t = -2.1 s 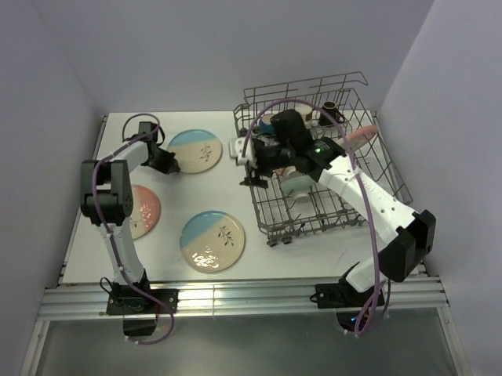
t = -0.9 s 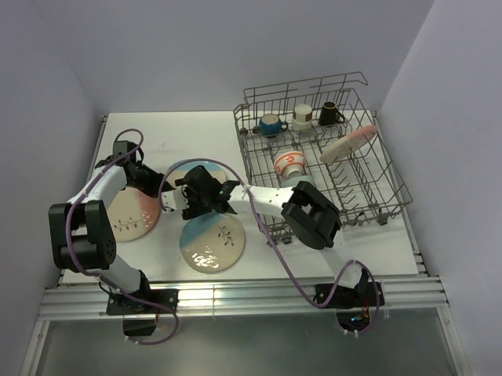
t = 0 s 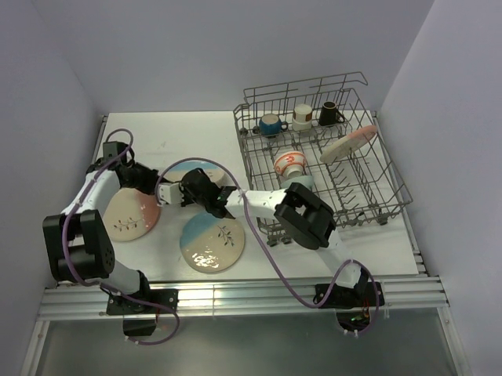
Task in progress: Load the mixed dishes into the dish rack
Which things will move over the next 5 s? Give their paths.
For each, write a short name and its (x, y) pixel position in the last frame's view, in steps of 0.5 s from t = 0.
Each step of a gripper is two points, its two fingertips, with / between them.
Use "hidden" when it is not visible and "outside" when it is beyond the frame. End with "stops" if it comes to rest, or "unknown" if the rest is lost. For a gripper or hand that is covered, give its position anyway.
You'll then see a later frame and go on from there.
blue and cream plate: (194, 174) (192, 176) (189, 175) (203, 145) (294, 136) (344, 147) (352, 159) (352, 159) (352, 154) stops
robot's left gripper: (174, 185)/(174, 185) (165, 192)/(171, 175) (131, 189)/(148, 172) (120, 190)/(138, 173) (124, 200)/(142, 184) (129, 200)/(146, 184) (133, 202)/(150, 187) stops
robot's right gripper: (192, 184)/(192, 181) (190, 181)/(190, 178) (188, 189)/(187, 186) (205, 142)/(205, 137) (306, 121)/(308, 117) (362, 151)/(363, 147) (365, 169)/(365, 166) (368, 165)/(367, 162) (372, 149)/(371, 145) (369, 150)/(368, 146) (371, 155)/(370, 151)

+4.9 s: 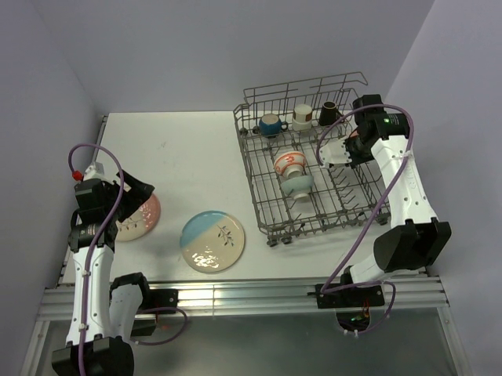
blue and cream plate: (212, 241) (212, 241) (212, 241) (212, 241) (212, 241) (212, 241) (212, 241) (213, 241) (218, 236) (209, 225) (206, 216)
robot's left gripper: (135, 202)/(151, 187) (135, 202)/(151, 187) (135, 202)/(152, 187) (135, 202)/(152, 187) (141, 202)/(157, 188) (164, 213)/(178, 201) (179, 252)/(188, 240) (183, 266)/(190, 259) (193, 255)/(193, 255) (187, 241)/(187, 241) (185, 232)/(185, 232)
robot's right gripper: (371, 154)/(370, 151) (369, 155)/(368, 152) (361, 158)/(359, 155) (359, 165)/(353, 154) (363, 157)/(355, 139) (280, 164)/(282, 140) (224, 213)/(223, 193) (223, 217)/(222, 198) (225, 220)/(221, 201) (224, 250)/(213, 231) (207, 249)/(204, 227)

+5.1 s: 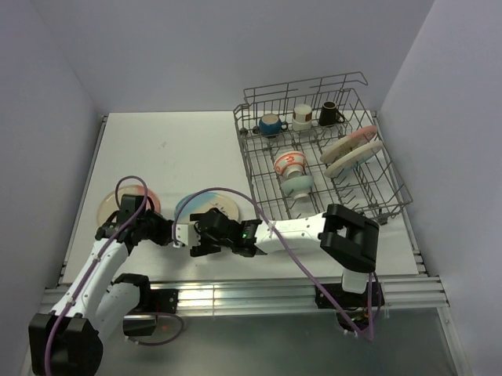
blue and cream plate: (206, 215) (205, 214) (203, 213) (199, 204) (214, 186) (245, 170) (280, 156) (319, 149) (338, 150) (348, 164) (355, 176)
robot's left gripper: (186, 231)/(186, 231) (184, 222)/(184, 222) (165, 219)/(174, 201) (126, 214)/(141, 196) (123, 215)/(141, 198) (125, 216)/(144, 199) (126, 215)/(145, 199) (126, 216)/(146, 200) (127, 216)/(147, 200) (129, 216)/(149, 201) (130, 215)/(151, 200)
robot's right gripper: (203, 241)/(203, 219) (203, 219)/(203, 217) (201, 217)/(200, 213) (198, 207)/(196, 203) (214, 188)/(213, 184) (245, 166)/(245, 162) (285, 159)/(284, 154) (325, 149)/(325, 145) (340, 149)/(340, 145) (368, 163)/(368, 159) (369, 178)/(369, 174)

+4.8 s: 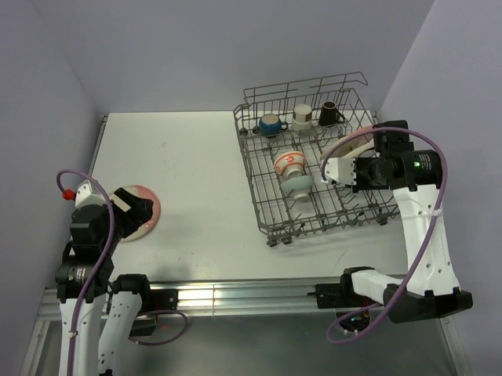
robot's left gripper: (129, 215)/(150, 200) (131, 215)/(151, 201) (131, 215)/(152, 201) (132, 215)/(152, 200) (132, 215)/(152, 200) (132, 215)/(153, 200) (135, 215)/(156, 200) (141, 213)/(161, 198) (149, 218)/(162, 207) (150, 215)/(164, 209) (155, 211)/(155, 211)
robot's right gripper: (368, 178)/(368, 174) (371, 184)/(370, 180) (374, 178)/(372, 174) (373, 170)/(371, 166) (371, 172)/(369, 168) (366, 172)/(364, 169) (363, 176)/(359, 168) (367, 179)/(357, 160) (313, 180)/(308, 156) (243, 198)/(243, 176) (223, 216)/(218, 195)

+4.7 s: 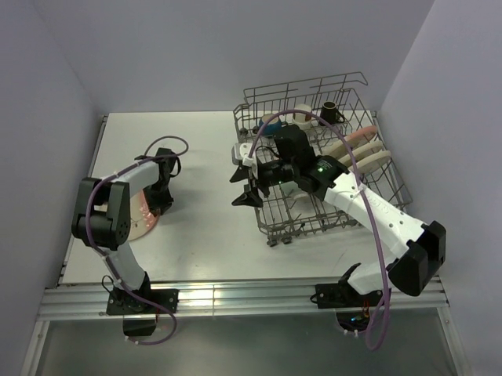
pink and cream plate: (129, 212) (144, 210) (156, 208) (161, 210) (167, 213) (165, 207) (189, 170) (279, 149) (325, 177) (339, 188) (354, 190)
robot's left gripper: (155, 214)/(161, 213) (166, 204)/(166, 204) (184, 194)/(184, 194) (189, 197)/(189, 197) (182, 195)/(194, 189) (145, 163)/(164, 154) (104, 175)/(131, 163) (123, 184)/(150, 177) (131, 182)/(158, 177) stops
robot's right gripper: (231, 203)/(230, 182) (225, 239)/(211, 217) (194, 234)/(178, 216) (177, 223)/(165, 211) (173, 215)/(171, 214) (180, 215)/(179, 213) (197, 170)/(196, 167) (290, 150)/(290, 146) (326, 169)/(325, 165) (345, 185)/(345, 181) (369, 188)/(369, 185)

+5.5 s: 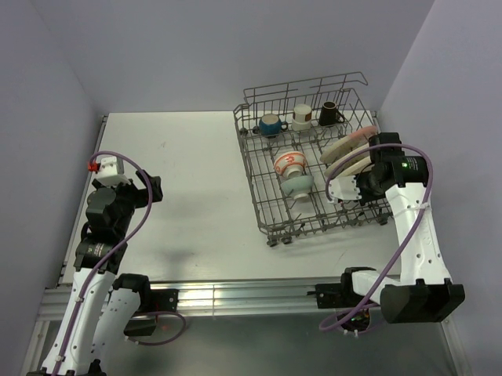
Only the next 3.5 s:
robot's right gripper: (378, 189)/(377, 187) (380, 189)/(379, 186) (378, 189)/(377, 186) (372, 192)/(366, 182) (373, 197)/(363, 177) (343, 169)/(342, 137) (296, 124)/(323, 113) (313, 112)/(343, 110)

